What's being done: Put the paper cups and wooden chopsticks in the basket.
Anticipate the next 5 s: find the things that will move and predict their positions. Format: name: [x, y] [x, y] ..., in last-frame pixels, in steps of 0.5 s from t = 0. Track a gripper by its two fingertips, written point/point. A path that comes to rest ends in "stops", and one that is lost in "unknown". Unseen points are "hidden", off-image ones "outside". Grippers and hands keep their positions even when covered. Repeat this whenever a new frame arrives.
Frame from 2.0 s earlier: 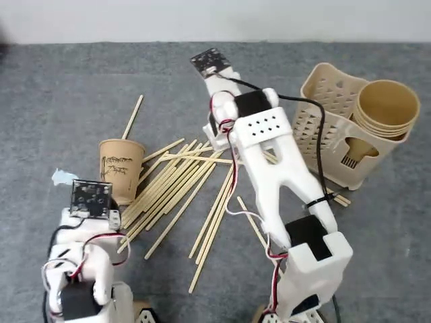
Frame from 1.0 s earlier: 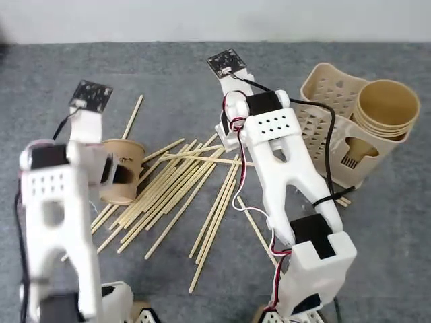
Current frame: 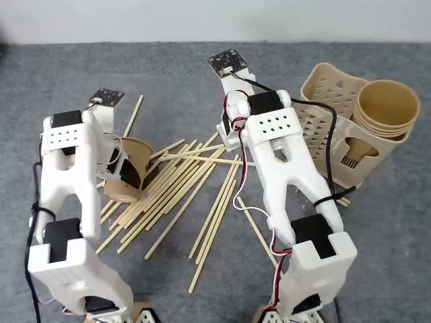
brown paper cup: [127, 170] [125, 172] [123, 175] [122, 178] [125, 172] [135, 157] [173, 103] [211, 79] [227, 137] [239, 190] [238, 222]
left gripper: [100, 183]/[140, 186] [99, 182]/[141, 189] [98, 181]/[142, 192] [100, 182]/[143, 196] [104, 179]/[143, 195] [115, 169]/[151, 183] [153, 127]/[197, 131] [188, 96]/[238, 102] [199, 122]/[252, 139] [197, 142]/[252, 166] [140, 147]/[200, 159]
right gripper: [238, 149]/[255, 144] [250, 155]/[267, 150] [261, 160]/[280, 156] [271, 165]/[290, 161] [281, 162]/[302, 159] [304, 161]/[326, 159] [361, 173]/[386, 177] [362, 205]/[385, 209] [356, 204]/[376, 205] [343, 203]/[363, 201] [308, 205]/[330, 201]

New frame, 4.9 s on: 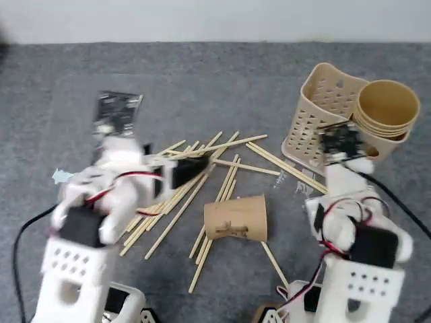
brown paper cup: [236, 219] [242, 235] [244, 241] [233, 227] [242, 182] [301, 136] [382, 100] [411, 85] [405, 84] [400, 86] [396, 91]
wooden chopstick: [213, 236] [215, 237] [213, 236] [208, 233] [204, 231] stops
left gripper: [150, 143]/[209, 159] [101, 161]/[163, 162] [84, 161]/[147, 158] [85, 163]/[147, 159] [86, 166]/[148, 162] [88, 168]/[149, 164] [90, 170]/[149, 166] stops
right gripper: [317, 199]/[340, 196] [272, 230]/[288, 217] [261, 238]/[275, 223] [247, 231]/[255, 222] [260, 197]/[267, 189] [315, 158]/[322, 152] [381, 127]/[390, 123] [406, 112]/[415, 108] [402, 107]/[411, 104] [400, 101]/[408, 98] [398, 94]/[407, 92]

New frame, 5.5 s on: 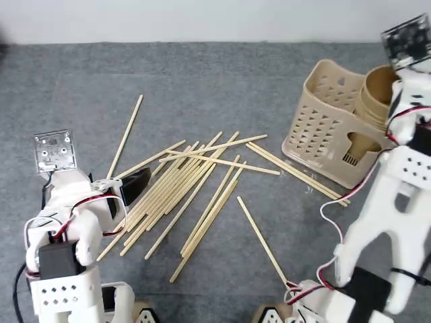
brown paper cup: [393, 96] [386, 104] [386, 108] stops
left gripper: [92, 173]/[150, 168] [93, 176]/[151, 172] [94, 178]/[152, 173] [94, 178]/[152, 173] [94, 178]/[152, 173] [94, 178]/[152, 173] [89, 182]/[146, 175] [77, 195]/[133, 182] [74, 205]/[127, 190] stops
right gripper: [397, 87]/[406, 86] [385, 95]/[410, 88] [379, 88]/[412, 71] [376, 77]/[411, 50] [372, 84]/[408, 66] [367, 90]/[404, 83] [312, 122]/[344, 117] [283, 149]/[311, 142] [259, 177]/[282, 166] [241, 205]/[259, 194] [241, 208]/[253, 201]

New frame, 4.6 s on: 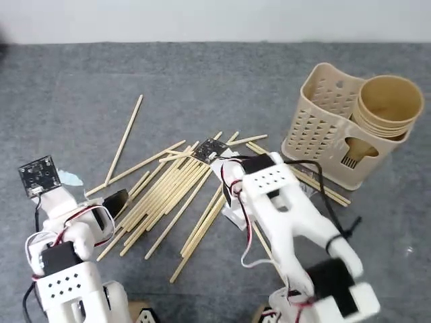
wooden chopstick: [267, 247] [271, 246] [275, 237] [279, 228] [290, 161] [331, 74] hidden hidden hidden [308, 117] [306, 115]
left gripper: [76, 206]/[127, 190] [77, 207]/[128, 192] [77, 207]/[128, 192] [77, 207]/[128, 192] [77, 207]/[128, 192] [63, 190]/[120, 177] [63, 190]/[120, 177] [63, 189]/[119, 177] [79, 175]/[132, 176] [102, 161]/[148, 177] [124, 164]/[161, 192]
right gripper: [237, 210]/[255, 199] [242, 208]/[253, 201] [242, 192]/[251, 186] [242, 176]/[248, 172] [267, 113]/[273, 110] [326, 15]/[335, 14] [339, 6]/[355, 5] [348, 7]/[375, 9] [309, 90]/[340, 90] [279, 156]/[308, 154] [273, 166]/[300, 164]

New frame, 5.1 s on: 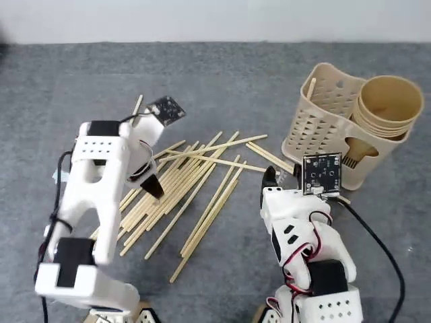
wooden chopstick: [152, 189] [152, 189] [152, 189] [147, 183] [137, 174] [131, 174] [124, 172] [142, 121] [176, 44] [239, 27] [293, 42]
wooden chopstick: [110, 221] [110, 221] [109, 218] [107, 215] [99, 205] [93, 205] [86, 203] [104, 189] [179, 208] stops
wooden chopstick: [213, 148] [213, 148] [213, 148] [213, 148] [213, 148] [212, 142] [211, 133] [207, 123] [209, 126] stops
left gripper: [127, 168]/[162, 198] [132, 177]/[162, 208] [125, 165]/[154, 190] [130, 172]/[152, 195] [133, 172]/[140, 180] [131, 167]/[138, 175] [129, 161]/[135, 170] [139, 116]/[147, 121] [174, 40]/[185, 41] [238, 0]/[249, 0] [284, 5]/[297, 5]
right gripper: [271, 166]/[298, 164] [270, 168]/[296, 166] [270, 168]/[296, 166] [270, 168]/[296, 166] [269, 168]/[296, 166] [269, 168]/[296, 166] [269, 168]/[296, 166] [269, 168]/[296, 166] [269, 170]/[295, 168] [267, 172]/[288, 170] [260, 175]/[271, 172]

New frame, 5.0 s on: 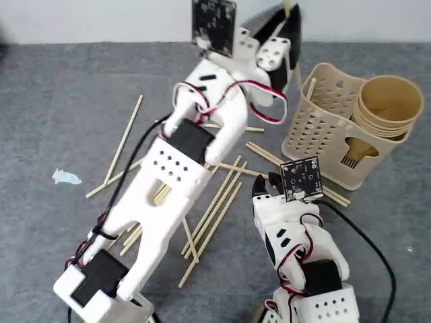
wooden chopstick: [305, 115] [316, 122] [324, 127] stops
wooden chopstick: [293, 42] [317, 95] [332, 127] stops
wooden chopstick: [180, 208] [180, 208] [180, 208] [180, 208] [180, 208] [180, 208] [180, 208] [180, 208] [181, 208] [188, 210] [192, 211]
wooden chopstick: [227, 166] [227, 166] [227, 166] [227, 166] [227, 166] [227, 166] [227, 166] [227, 166] [228, 163] [233, 144] [262, 111]
left gripper: [284, 5]/[297, 5] [302, 29]/[325, 34] [287, 28]/[317, 35] [205, 33]/[240, 37] [135, 73]/[167, 71] [81, 138]/[113, 135] [72, 169]/[101, 163] [71, 194]/[98, 186] [79, 205]/[104, 198] [83, 211]/[108, 206] [87, 216]/[111, 212]
right gripper: [260, 175]/[271, 172] [260, 176]/[270, 174] [260, 176]/[270, 173] [260, 175]/[270, 174] [251, 193]/[263, 190] [235, 190]/[249, 184] [222, 177]/[236, 170] [214, 170]/[227, 161] [217, 165]/[226, 158] [225, 143]/[232, 138] [255, 100]/[262, 96]

